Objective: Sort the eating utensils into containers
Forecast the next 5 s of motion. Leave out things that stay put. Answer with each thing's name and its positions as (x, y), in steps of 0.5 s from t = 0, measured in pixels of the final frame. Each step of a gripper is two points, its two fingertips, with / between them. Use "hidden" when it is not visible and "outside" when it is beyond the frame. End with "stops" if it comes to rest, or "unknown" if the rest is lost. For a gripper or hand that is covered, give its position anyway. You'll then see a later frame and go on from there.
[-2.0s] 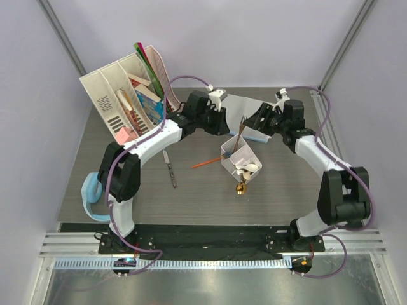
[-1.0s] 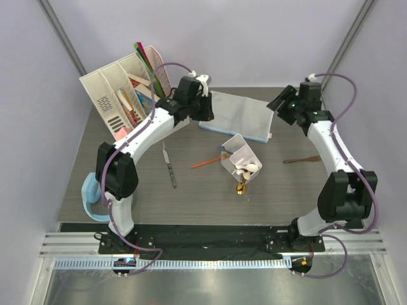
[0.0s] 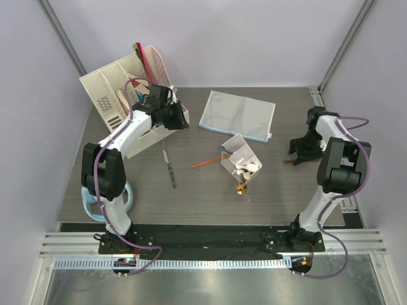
copper-brown fork: (303, 160) (303, 160) (303, 160) (303, 159) (301, 155) (285, 130) (246, 131) (239, 132) (235, 136) (234, 139) (232, 147)
robot's left gripper: (184, 128)/(188, 126) (186, 127)/(190, 126) (187, 127)/(190, 126) (188, 127)/(192, 126) (188, 128)/(192, 127) (184, 131)/(188, 130) (181, 132)/(185, 131) (180, 135)/(184, 135) (183, 136)/(187, 136) (186, 138)/(190, 138) (187, 138)/(191, 138)
robot's right gripper: (291, 155)/(295, 165) (299, 160)/(303, 170) (302, 159)/(306, 169) (307, 161)/(307, 161) (306, 160)/(306, 161) (294, 127)/(295, 127) (250, 117)/(250, 117) (240, 124)/(241, 124) (234, 127)/(235, 127) (232, 134)/(233, 134) (232, 147)/(235, 146)

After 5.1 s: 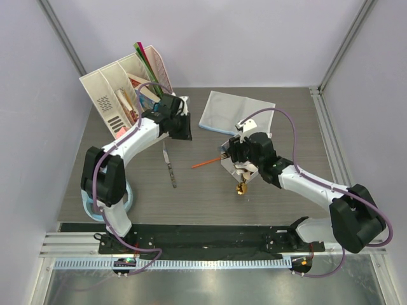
orange plastic knife: (210, 161) (210, 161) (210, 161) (210, 161) (210, 161) (207, 163) (197, 168) (190, 150) (195, 141) (209, 147) (226, 149)
robot's left gripper: (188, 139)/(192, 139) (193, 142)/(197, 143) (186, 157)/(191, 159) (196, 162)/(200, 165) (197, 161)/(202, 165) (202, 163)/(204, 165) (192, 175)/(192, 176) (185, 159)/(185, 159) (190, 147)/(191, 147) (200, 155)/(200, 155) (225, 159)/(225, 159)
robot's right gripper: (228, 149)/(240, 145) (230, 133)/(247, 127) (259, 107)/(279, 107) (274, 111)/(292, 115) (278, 118)/(296, 122) (278, 118)/(296, 123) (277, 120)/(295, 125) (277, 119)/(294, 125) (267, 135)/(283, 140) (261, 146)/(275, 151) (253, 152)/(266, 157)

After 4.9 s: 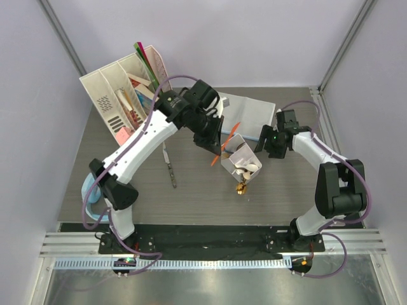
orange plastic knife: (226, 144) (227, 160) (226, 167) (227, 169) (227, 167) (231, 161) (235, 161) stops
robot's left gripper: (221, 154)/(221, 154) (220, 171)/(220, 171) (221, 176)/(221, 176) (222, 177)/(222, 177) (223, 174)/(223, 174) (227, 163)/(228, 163) (231, 157)/(232, 156) (223, 148)/(229, 146) (161, 172)/(170, 168) (165, 165)/(173, 161) (167, 161)/(174, 158)
robot's right gripper: (255, 151)/(268, 156) (253, 152)/(266, 157) (252, 152)/(265, 158) (251, 157)/(263, 163) (250, 158)/(263, 164) (252, 155)/(264, 162) (251, 155)/(264, 161) (251, 154)/(264, 161) (260, 132)/(273, 141) (265, 133)/(277, 143) (266, 133)/(278, 143)

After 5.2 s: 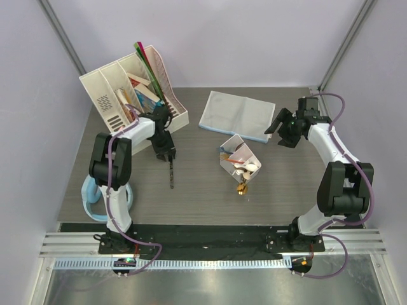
steel knife with dark handle: (171, 165) (172, 166) (173, 168) (171, 167) (167, 166) (167, 166) (167, 166) (167, 166) (174, 163) (185, 160) (196, 156)
cream desk file organizer: (134, 102) (137, 104) (140, 107) (140, 106) (140, 103) stops
robot's left gripper: (167, 161)/(174, 158) (165, 164)/(172, 162) (171, 168)/(178, 166) (168, 167)/(176, 165) (161, 163)/(169, 162) (166, 155)/(175, 154) (162, 173)/(171, 172) (164, 173)/(172, 172) (169, 176)/(169, 176) (182, 180)/(183, 180) (194, 162)/(194, 162)
robot's right gripper: (266, 133)/(278, 143) (265, 137)/(278, 147) (265, 137)/(277, 148) (265, 137)/(277, 147) (264, 137)/(276, 147) (263, 136)/(274, 147) (261, 136)/(272, 147) (260, 135)/(271, 146) (260, 135)/(271, 146) (260, 134)/(270, 145) (260, 132)/(270, 142)

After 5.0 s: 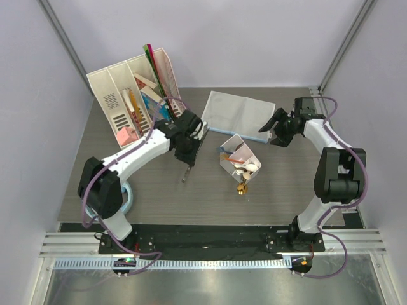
copper-brown fork: (233, 151) (233, 151) (233, 151) (233, 151) (233, 151) hidden hidden (233, 151) (229, 154) (223, 161) (220, 163)
orange plastic knife: (235, 161) (235, 161) (235, 161) (235, 161) (235, 161) (235, 161) (235, 161) (235, 161) (232, 164) (226, 170) (224, 172)
steel knife with dark handle: (195, 156) (216, 141) (238, 126) (246, 124) (250, 132) (247, 136) (247, 140) (249, 145) (248, 149) (242, 154) (240, 156)
white divided utensil caddy: (240, 159) (240, 159) (240, 159) (240, 159) (240, 159) (240, 159) (240, 159) (240, 159) (237, 161) (231, 166) (229, 167)
robot's left gripper: (193, 165)/(193, 165) (214, 135)/(215, 136) (237, 138)/(238, 139) (245, 134)/(246, 135) (247, 146)/(248, 146) (243, 152)/(243, 152) (239, 149)/(244, 153) (235, 137)/(242, 141) (206, 112)/(215, 114) (193, 119)/(202, 121) (185, 139)/(194, 141)
robot's right gripper: (260, 132)/(270, 142) (255, 140)/(266, 151) (251, 146)/(261, 156) (251, 146)/(261, 157) (249, 146)/(259, 156) (249, 148)/(259, 158) (249, 148)/(259, 159) (249, 148)/(259, 158) (251, 150)/(261, 160) (247, 156)/(256, 166) (234, 160)/(245, 170)

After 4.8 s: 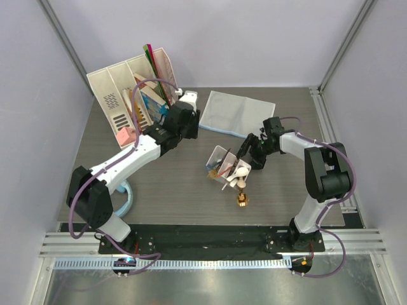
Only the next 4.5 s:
copper-brown fork: (219, 164) (221, 162) (223, 159) (222, 162) (220, 166) (221, 165) (222, 163) (224, 163) (231, 159) (226, 157)
steel knife with dark handle: (239, 156) (240, 155) (242, 154) (241, 157) (239, 161) (240, 162) (242, 161) (244, 163) (252, 171) (243, 174)
robot's left gripper: (188, 127)/(197, 128) (187, 163)/(195, 164) (204, 186)/(211, 186) (205, 176)/(211, 175) (215, 149)/(222, 148) (197, 155)/(203, 154) (200, 185)/(204, 185) (207, 186)/(211, 185) (217, 170)/(222, 170) (215, 164)/(220, 163)
robot's right gripper: (234, 159)/(245, 168) (238, 160)/(248, 170) (242, 164)/(252, 174) (242, 165)/(251, 174) (234, 166)/(243, 175) (238, 164)/(246, 174) (245, 172)/(254, 181) (247, 177)/(256, 186) (249, 186)/(258, 195) (242, 179)/(251, 188)

